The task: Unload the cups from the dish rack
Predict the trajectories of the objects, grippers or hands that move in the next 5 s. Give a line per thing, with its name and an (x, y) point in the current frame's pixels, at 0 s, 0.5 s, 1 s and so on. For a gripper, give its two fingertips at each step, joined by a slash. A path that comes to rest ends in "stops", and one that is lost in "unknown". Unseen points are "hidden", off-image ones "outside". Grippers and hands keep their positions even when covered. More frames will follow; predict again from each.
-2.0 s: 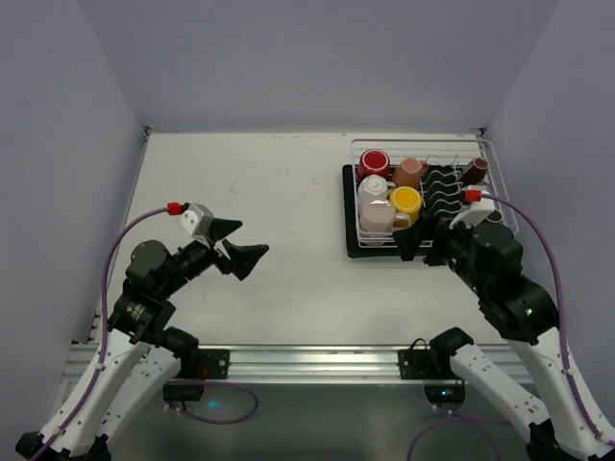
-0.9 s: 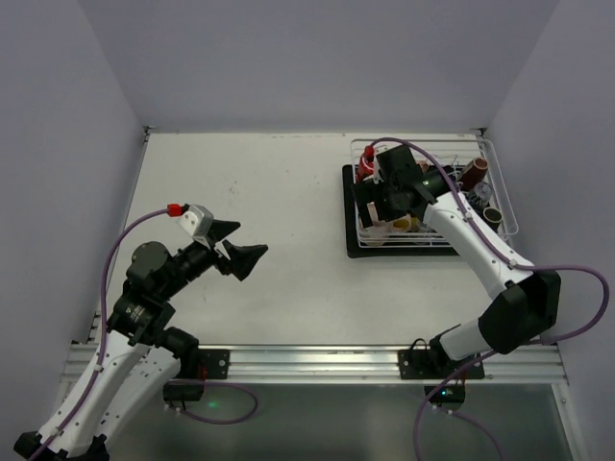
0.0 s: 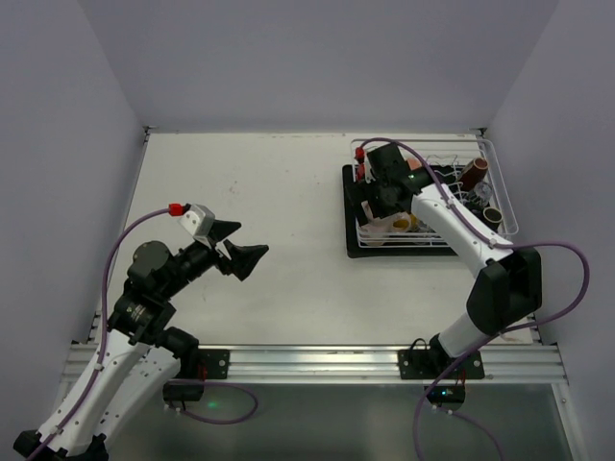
pale pink mug with dark interior: (379, 220) (379, 220) (382, 210) (370, 211) (348, 216) (348, 211) (344, 217) (335, 220) (321, 219) (280, 212) (214, 177)
robot's left gripper: (241, 224)/(267, 245) (245, 225)/(271, 245) (267, 228)/(285, 241) (303, 234)/(310, 242) (327, 232)/(334, 237) (326, 230)/(334, 239) (314, 221)/(329, 235) (323, 223)/(329, 233) (317, 232)/(317, 233) (289, 223)/(290, 223) (226, 179)/(228, 179)
robot's right gripper: (362, 220)/(394, 207) (364, 218)/(394, 207) (376, 198)/(411, 192) (372, 203)/(403, 203) (355, 208)/(376, 209) (358, 206)/(376, 206) (355, 209)/(372, 208) (348, 212)/(359, 210) (341, 211)/(345, 208) (350, 202)/(359, 200) (347, 220)/(368, 214)

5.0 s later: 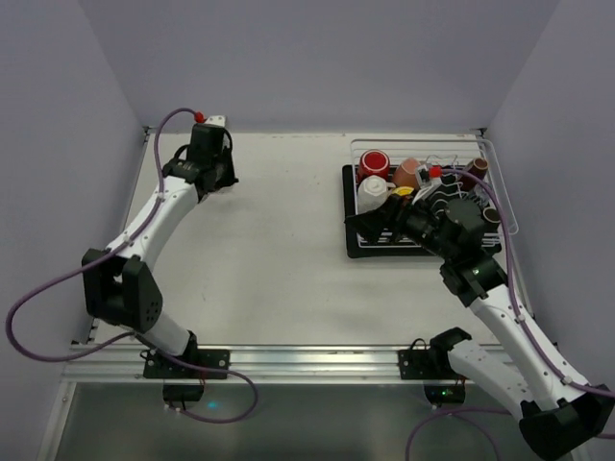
pale pink mug with dark interior: (214, 176) (204, 195) stops
white mug: (373, 196) (373, 196) (373, 196) (373, 196) (373, 196) (373, 196) (373, 196) (374, 198) (372, 193) (360, 193) (340, 205)
robot's left gripper: (229, 178)/(231, 177) (218, 196)/(220, 196) (196, 189)/(226, 186) (227, 177)/(258, 182) (252, 234)/(275, 251) (254, 235)/(277, 252) (253, 235)/(277, 251) (256, 236)/(279, 251) (273, 225)/(291, 236) (290, 216)/(302, 222) (313, 218)/(322, 222)
robot's right gripper: (347, 218)/(367, 212) (350, 231)/(373, 225) (355, 230)/(382, 225) (367, 201)/(399, 200) (369, 193)/(400, 179) (360, 197)/(388, 181) (364, 192)/(385, 180) (369, 196)/(392, 185) (375, 184)/(402, 177) (364, 187)/(387, 186) (349, 197)/(363, 197)

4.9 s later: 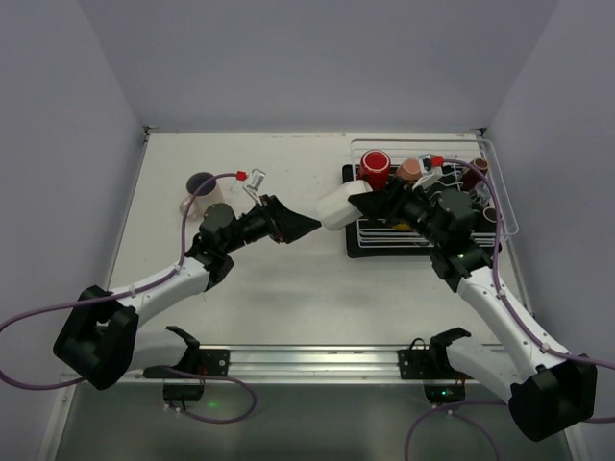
white mug: (343, 205) (322, 210) (305, 209) hidden (252, 192) stops
yellow mug: (404, 210) (404, 210) (404, 210) (404, 210) (404, 210) (404, 210) (404, 210) (404, 210) (404, 210) (402, 209) (387, 201)
robot's left gripper: (310, 219)/(320, 223) (323, 215)/(325, 216) (312, 215)/(313, 216) (279, 196)/(282, 196) (266, 197)/(270, 197) (256, 197)/(266, 200) (246, 171)/(278, 179) (256, 204)/(285, 219) (249, 232)/(276, 250) (248, 232)/(275, 250) (268, 232)/(289, 251)
robot's right gripper: (351, 197)/(366, 197) (337, 202)/(345, 203) (337, 200)/(346, 200) (349, 204)/(370, 203) (352, 217)/(376, 213) (353, 221)/(377, 217) (372, 210)/(404, 212) (394, 204)/(429, 211) (391, 199)/(426, 205) (390, 204)/(420, 208) (382, 190)/(415, 194)

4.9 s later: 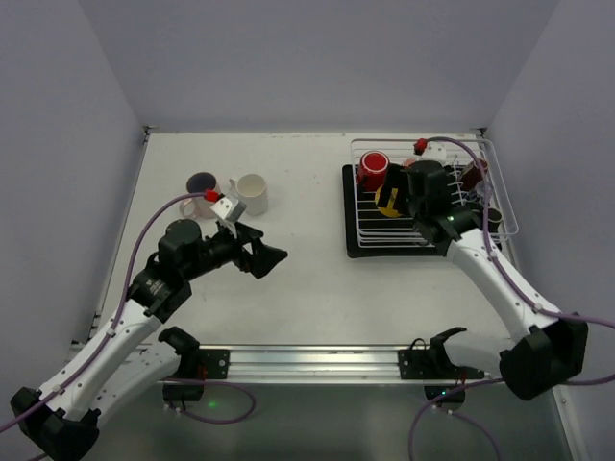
yellow mug: (393, 199) (344, 216) (307, 229) (295, 229) (295, 207) (295, 195) stops
robot's left gripper: (263, 233)/(286, 252) (292, 233)/(302, 246) (304, 239)/(306, 243) (299, 241)/(299, 243) (300, 202)/(302, 203) (307, 202)/(310, 203) (299, 204)/(309, 208) (292, 192)/(313, 200) (253, 184)/(285, 196) (228, 240)/(258, 255) (234, 241)/(263, 256)
robot's right gripper: (384, 192)/(417, 196) (336, 216)/(356, 212) (304, 234)/(315, 228) (308, 230)/(319, 225) (338, 214)/(363, 212) (350, 220)/(379, 217) (352, 224)/(383, 221) (355, 212)/(390, 211) (363, 172)/(398, 176) (358, 160)/(393, 164) (361, 162)/(393, 167)

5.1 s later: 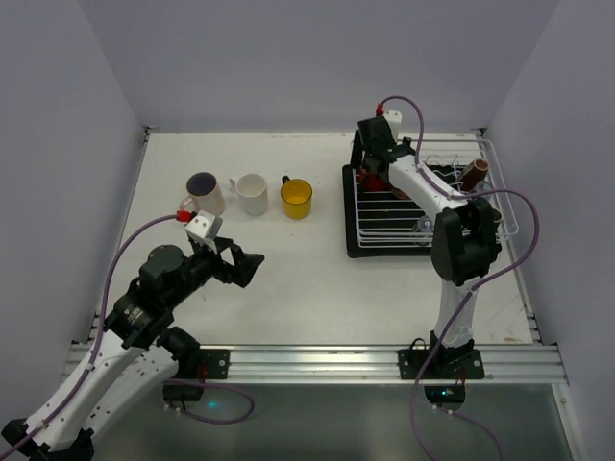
red mug: (373, 170) (376, 171) (370, 163) (330, 218) (303, 234) (284, 230) (247, 230) (219, 240) (208, 241) stops
robot's left gripper: (233, 240)/(262, 255) (232, 238)/(262, 252) (249, 229)/(274, 245) (284, 229)/(295, 235) (298, 230)/(300, 232) (293, 235)/(294, 235) (257, 229)/(258, 229) (231, 235)/(232, 236) (215, 239)/(223, 240) (202, 221)/(231, 221) (230, 214)/(258, 225)
robot's right gripper: (362, 163)/(394, 168) (364, 163)/(394, 167) (369, 140)/(400, 146) (336, 214)/(349, 213) (311, 227)/(316, 225) (309, 225)/(310, 223) (328, 216)/(337, 212) (340, 223)/(360, 218) (348, 230)/(372, 225) (362, 219)/(392, 219) (390, 183)/(426, 190)

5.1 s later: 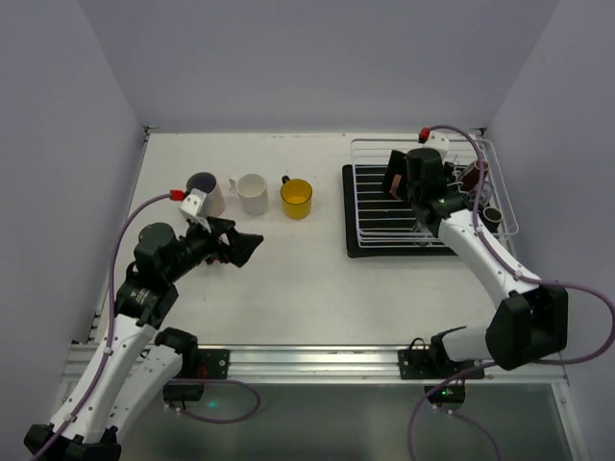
salmon patterned mug: (407, 179) (407, 179) (408, 175) (400, 176) (327, 222) (299, 231) (284, 228) (245, 236) hidden (250, 237) (250, 237)
robot's left gripper: (235, 222)/(261, 236) (250, 235)/(273, 254) (250, 235)/(273, 253) (254, 232)/(276, 249) (283, 236)/(294, 246) (298, 239)/(301, 245) (289, 236)/(291, 237) (255, 245)/(258, 246) (258, 241)/(261, 242) (251, 243)/(258, 246) (239, 224)/(265, 233)
robot's right gripper: (391, 179)/(426, 186) (391, 169)/(424, 177) (396, 173)/(420, 178) (402, 156)/(429, 164) (328, 216)/(339, 215) (298, 232)/(303, 228) (302, 230)/(308, 227) (331, 220)/(352, 215) (337, 232)/(359, 226) (339, 234)/(362, 229) (358, 232)/(379, 232)

